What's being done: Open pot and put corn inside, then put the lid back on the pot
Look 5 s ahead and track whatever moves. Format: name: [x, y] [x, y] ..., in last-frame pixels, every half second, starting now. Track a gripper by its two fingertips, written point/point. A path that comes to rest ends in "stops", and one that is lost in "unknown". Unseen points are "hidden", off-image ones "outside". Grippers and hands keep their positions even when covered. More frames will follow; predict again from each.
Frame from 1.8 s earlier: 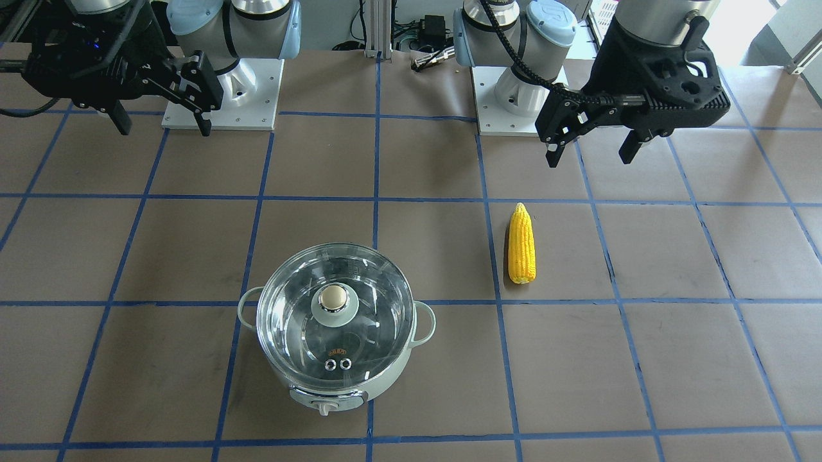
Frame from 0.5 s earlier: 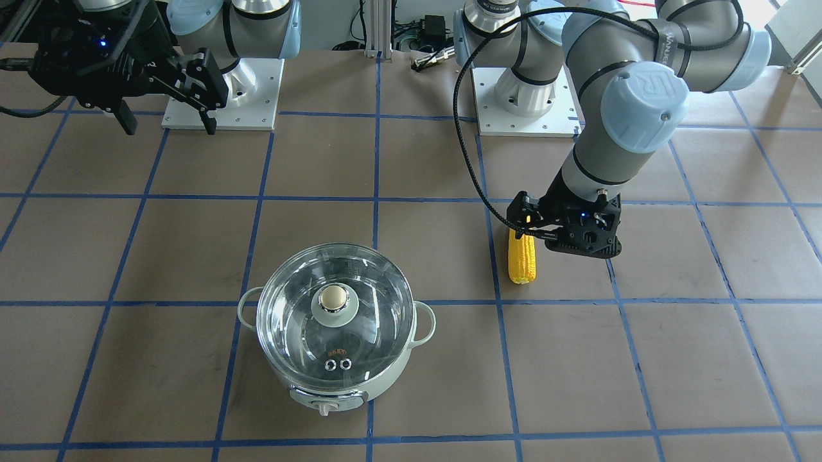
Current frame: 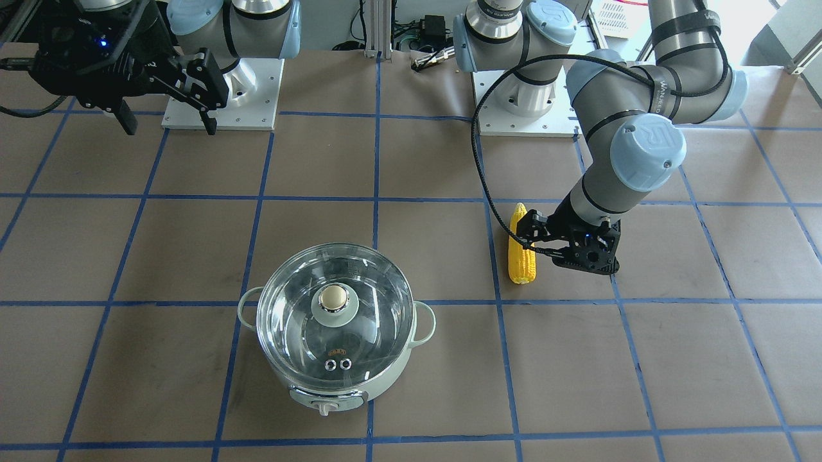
yellow corn cob: [521, 245] [521, 245] [521, 245] [522, 245] [524, 244] [523, 235] [522, 225] [522, 219] [525, 232] [529, 244] [458, 288]
glass pot lid with knob: [335, 313] [335, 313] [335, 313] [335, 313] [335, 313] [336, 314] [336, 314] [332, 307] [298, 254] [264, 202] [241, 187]
robot's left gripper: [575, 254]/[527, 246] [561, 262]/[517, 252] [551, 267]/[509, 256] [545, 258]/[505, 249] [538, 252]/[510, 246] [533, 244]/[518, 243] [530, 233]/[516, 232] [528, 226]/[514, 225] [533, 233]/[517, 233] [538, 249]/[521, 248] [487, 271]/[466, 270]
robot's right gripper: [211, 134]/[136, 133] [209, 139]/[134, 138] [208, 164]/[131, 163] [322, 268]/[255, 270] [367, 321]/[308, 323] [365, 312]/[307, 314] [357, 310]/[316, 311] [351, 310]/[319, 310] [338, 265]/[303, 265] [280, 192]/[243, 190] [244, 165]/[207, 163]

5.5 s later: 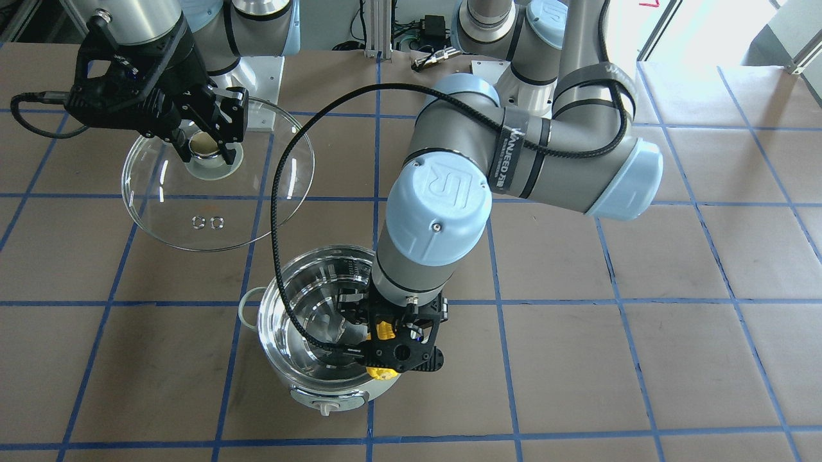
yellow corn cob: [381, 334] [363, 334] [345, 334] [341, 332] stops
glass pot lid with knob: [218, 175] [217, 175] [216, 175] [216, 175] [216, 175] [220, 179] [262, 226] [303, 273] [338, 312] stops
robot's left gripper: [397, 328]/[376, 327] [374, 344]/[353, 344] [356, 322]/[337, 321] [359, 317]/[323, 316] [363, 309]/[316, 307] [410, 281]/[355, 276] [539, 229]/[477, 224] [601, 184]/[533, 181] [614, 196]/[547, 194] [608, 201]/[542, 199] [604, 203]/[540, 200]
robot's right gripper: [230, 162]/[192, 159] [230, 161]/[192, 159] [228, 161]/[190, 159] [227, 161]/[189, 159] [228, 161]/[189, 159] [228, 161]/[189, 159] [229, 190]/[190, 188] [302, 283]/[267, 280] [354, 309]/[322, 307] [355, 312]/[324, 312] [352, 314]/[320, 313]

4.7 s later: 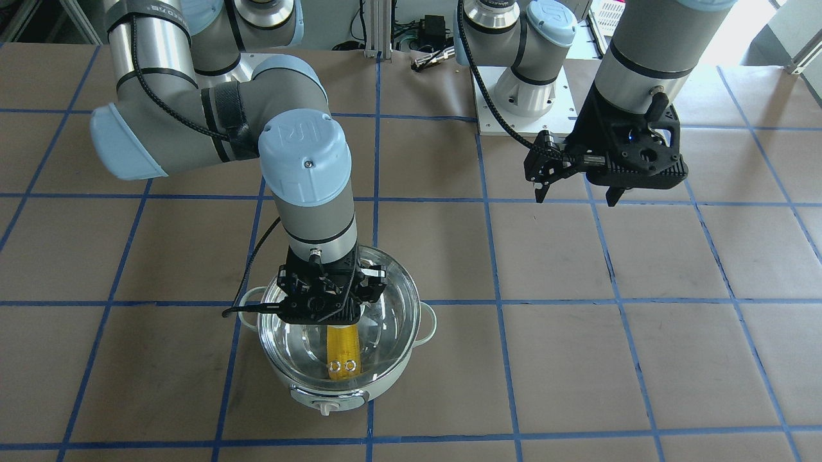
robot's right gripper: [355, 313]/[323, 312] [351, 314]/[319, 314] [349, 313]/[317, 313] [347, 313]/[315, 313] [347, 313]/[316, 313] [348, 312]/[317, 313] [347, 310]/[316, 310] [348, 305]/[317, 305] [348, 305]/[317, 306] [349, 305]/[315, 305] [353, 287]/[295, 289]

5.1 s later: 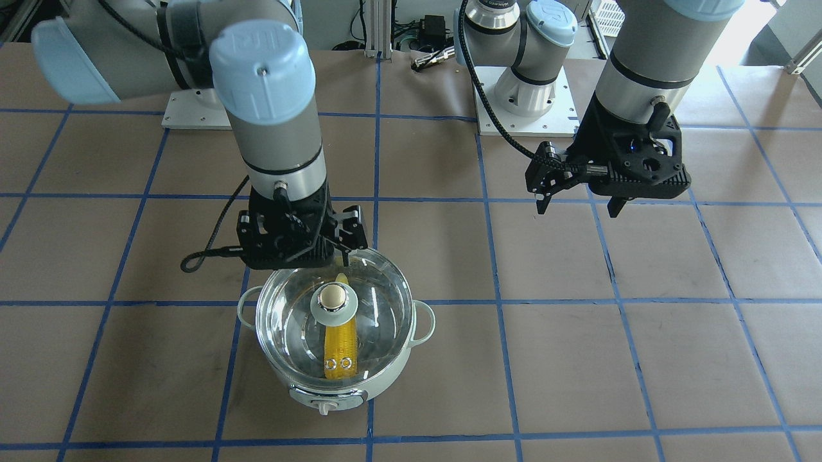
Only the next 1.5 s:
robot's right gripper: [342, 264]/[278, 267] [287, 183]/[214, 184] [199, 183]/[123, 183] [195, 180]/[119, 180]

